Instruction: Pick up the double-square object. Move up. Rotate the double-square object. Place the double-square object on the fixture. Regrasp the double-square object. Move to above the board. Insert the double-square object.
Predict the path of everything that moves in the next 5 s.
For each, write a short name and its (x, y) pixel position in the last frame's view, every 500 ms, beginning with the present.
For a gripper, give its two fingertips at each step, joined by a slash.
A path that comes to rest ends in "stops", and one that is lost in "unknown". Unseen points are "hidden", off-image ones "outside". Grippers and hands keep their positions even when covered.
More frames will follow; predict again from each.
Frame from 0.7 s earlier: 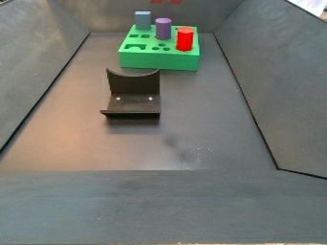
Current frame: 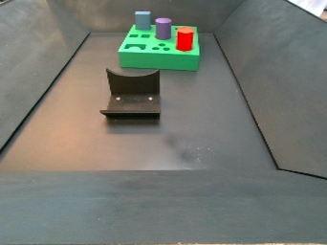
red double-square peg: hidden hidden hidden hidden (148, 4) (141, 8) (137, 9) (134, 10) (133, 11) (135, 12) (137, 13)

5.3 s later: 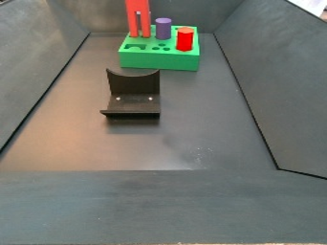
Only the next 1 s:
gripper: outside (127, 1)/(140, 1) (130, 10)/(142, 10)

